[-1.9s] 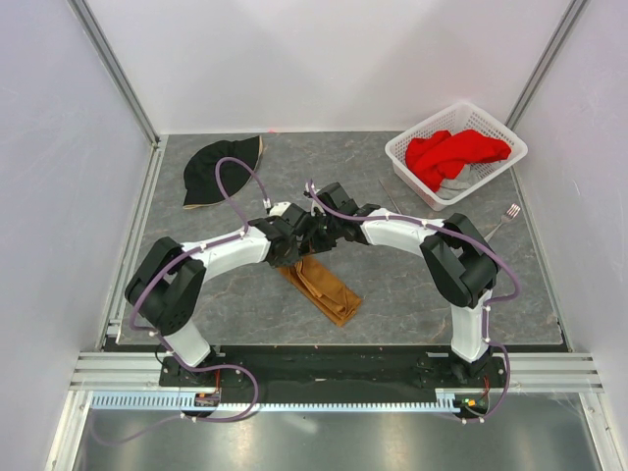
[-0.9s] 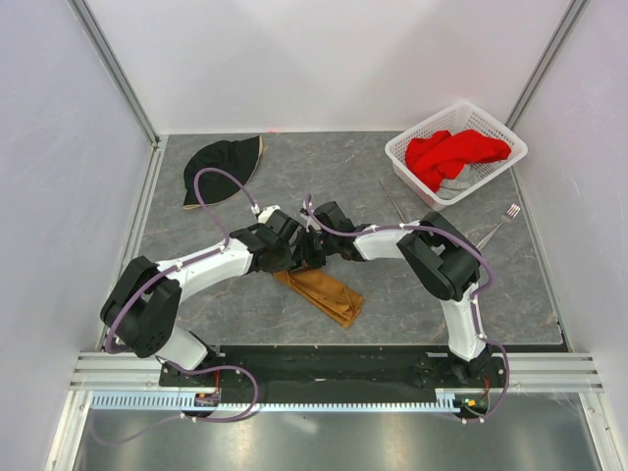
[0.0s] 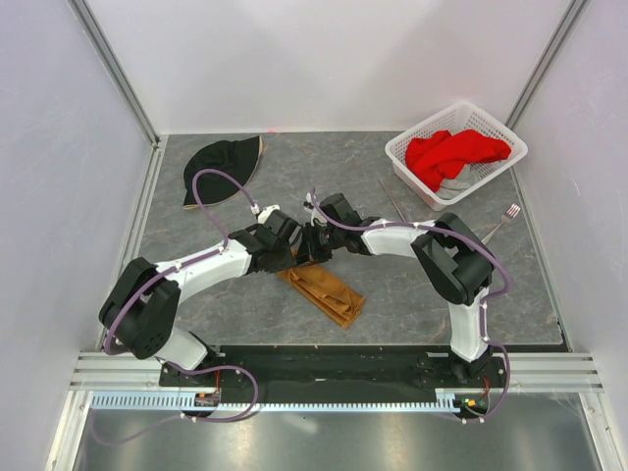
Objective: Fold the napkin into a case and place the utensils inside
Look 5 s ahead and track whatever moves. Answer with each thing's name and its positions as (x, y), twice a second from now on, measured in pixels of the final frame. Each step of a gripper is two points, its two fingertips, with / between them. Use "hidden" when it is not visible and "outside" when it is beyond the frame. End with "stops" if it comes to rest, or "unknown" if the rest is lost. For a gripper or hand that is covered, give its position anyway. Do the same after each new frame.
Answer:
robot's left gripper: (288, 264)/(288, 264) (285, 263)/(285, 263) (284, 264)/(284, 264) (284, 264)/(284, 264) (284, 263)/(284, 263) (284, 263)/(284, 263) (283, 264)/(283, 264) (285, 266)/(285, 266) (281, 257)/(294, 252) (282, 296)/(286, 294) (292, 299)/(298, 296)
robot's right gripper: (294, 266)/(294, 266) (285, 278)/(285, 278) (296, 265)/(298, 265) (285, 274)/(285, 274) (293, 262)/(293, 262) (282, 270)/(282, 270) (286, 266)/(288, 267) (295, 282)/(296, 282) (305, 276)/(311, 275) (310, 304)/(321, 297) (313, 312)/(323, 303)

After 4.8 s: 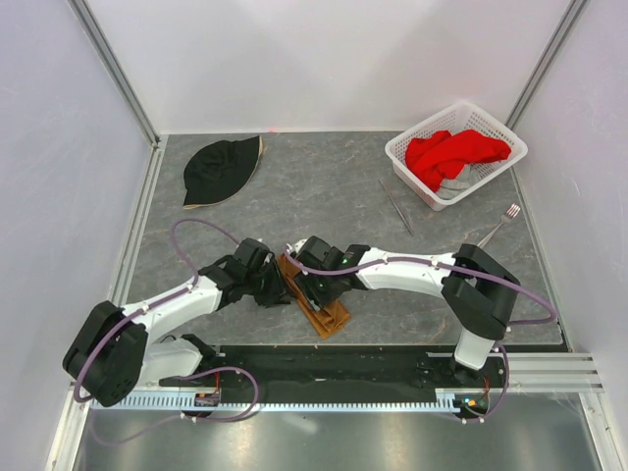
orange-brown napkin: (313, 296) (313, 297) (313, 299) (313, 301) (312, 304) (310, 303) (309, 301) (311, 299) (310, 295) (310, 285) (309, 281)
robot's left gripper: (290, 300)/(296, 297) (292, 304)/(299, 300) (297, 305)/(298, 304) (298, 305)/(298, 305) (298, 306)/(298, 306) (297, 306)/(297, 306) (288, 291)/(291, 290) (291, 292)/(292, 292) (292, 290)/(292, 290) (289, 276)/(290, 275) (274, 244)/(276, 243)
robot's right gripper: (312, 309)/(322, 300) (313, 313)/(323, 303) (316, 311)/(320, 307) (316, 309)/(316, 309) (311, 314)/(311, 314) (306, 319)/(306, 319) (306, 318)/(310, 315) (306, 315)/(316, 310) (317, 325)/(318, 325) (315, 306)/(316, 306) (313, 298)/(321, 294)

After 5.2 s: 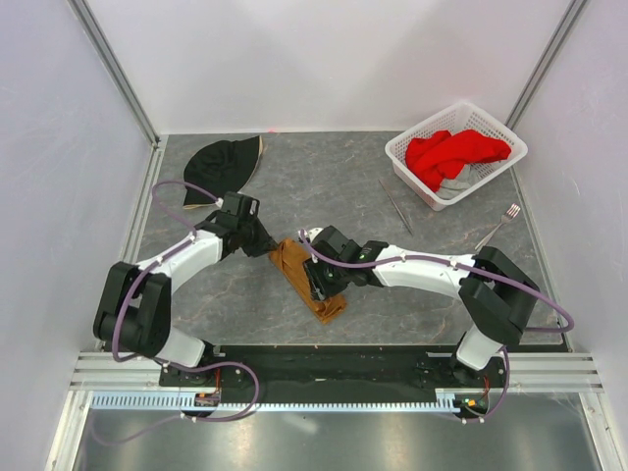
orange-brown napkin: (308, 281) (308, 281) (308, 281) (308, 283) (308, 284) (309, 283) (284, 288) (282, 296) (296, 291) (301, 284) (301, 277)
robot's left gripper: (276, 246)/(277, 246) (283, 248)/(284, 248) (281, 240)/(284, 238) (243, 239)/(249, 232) (238, 260)/(244, 253) (236, 260)/(242, 253) (235, 262)/(241, 255) (235, 259)/(241, 252) (246, 256)/(252, 250) (278, 258)/(284, 254) (283, 259)/(287, 255)
robot's right gripper: (313, 298)/(320, 293) (315, 302)/(321, 299) (307, 297)/(317, 291) (288, 283)/(306, 270) (291, 289)/(305, 277) (296, 286)/(301, 281) (283, 281)/(283, 281) (276, 291)/(276, 291) (295, 284)/(297, 285) (313, 275)/(325, 272) (328, 316)/(329, 315)

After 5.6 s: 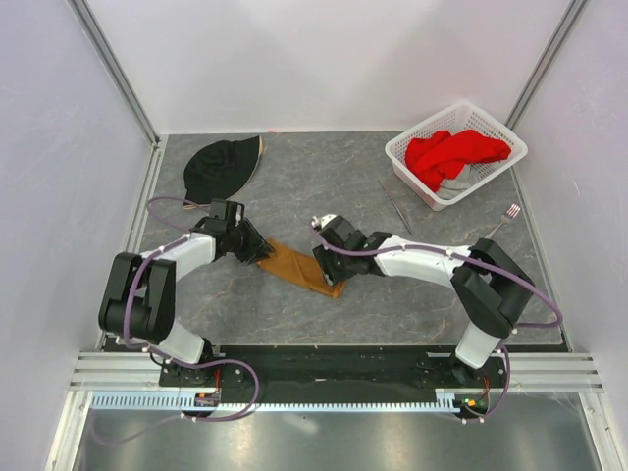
orange-brown napkin: (301, 269) (303, 268) (303, 268) (302, 268) (297, 272) (299, 285) (286, 285) stops
silver knife: (396, 207) (396, 207) (396, 207) (396, 207) (396, 207) (396, 207) (396, 207) (396, 207) (390, 209) (348, 231) (313, 229)
robot's left gripper: (269, 254)/(274, 249) (270, 254)/(277, 248) (281, 256)/(286, 253) (270, 256)/(270, 256) (267, 267)/(267, 267) (278, 301)/(278, 301) (289, 308)/(290, 307) (305, 273)/(313, 270) stops
robot's right gripper: (326, 279)/(339, 272) (366, 202)/(395, 200) (369, 213)/(393, 211) (310, 290)/(313, 288) (313, 309)/(313, 309) (318, 286)/(318, 286) (310, 265)/(319, 262) (372, 203)/(397, 199) (384, 212)/(393, 211) (351, 234)/(351, 234) (309, 237)/(309, 237)

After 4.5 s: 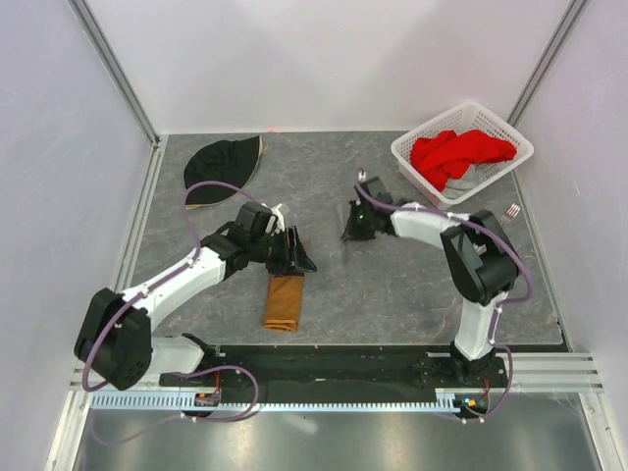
silver knife: (343, 234) (309, 229) (303, 233) (297, 243) (294, 244) (278, 242) (287, 237) (294, 242) (296, 241) (294, 244) (293, 248)
robot's left gripper: (304, 272)/(316, 269) (305, 278)/(315, 274) (309, 278)/(309, 278) (303, 284)/(303, 284) (301, 284)/(302, 284) (285, 283)/(287, 282) (272, 297)/(280, 292) (277, 304)/(277, 304) (279, 312)/(279, 312) stops
robot's right gripper: (345, 237)/(345, 237) (308, 237)/(308, 237) (302, 245)/(302, 245) (294, 243)/(297, 244) (292, 248)/(299, 250) (279, 245)/(279, 245) (285, 238)/(285, 238) (295, 237)/(295, 237) (298, 236)/(298, 236) (294, 243)/(294, 243) (293, 253)/(293, 253)

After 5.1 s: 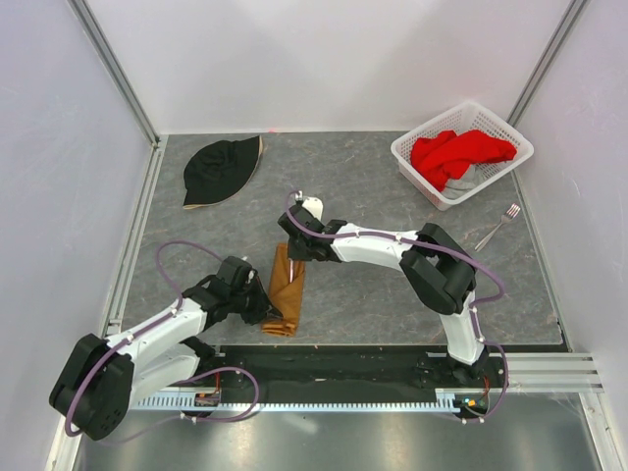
silver knife: (292, 249) (294, 256) (294, 257) (294, 259) (297, 262) (302, 272) stops
robot's left gripper: (281, 314)/(281, 314) (281, 322)/(281, 322) (282, 332)/(282, 332) (283, 339)/(283, 339) (287, 332)/(287, 332) (290, 328)/(290, 328) stops
robot's right gripper: (293, 254)/(293, 254) (295, 260)/(295, 260) (296, 260)/(296, 260) (295, 259)/(295, 259) (298, 263)/(298, 263) (303, 272)/(303, 272) (301, 274)/(308, 274) (299, 252)/(305, 252) (302, 258)/(306, 259) (304, 261)/(304, 261) (305, 265)/(305, 265)

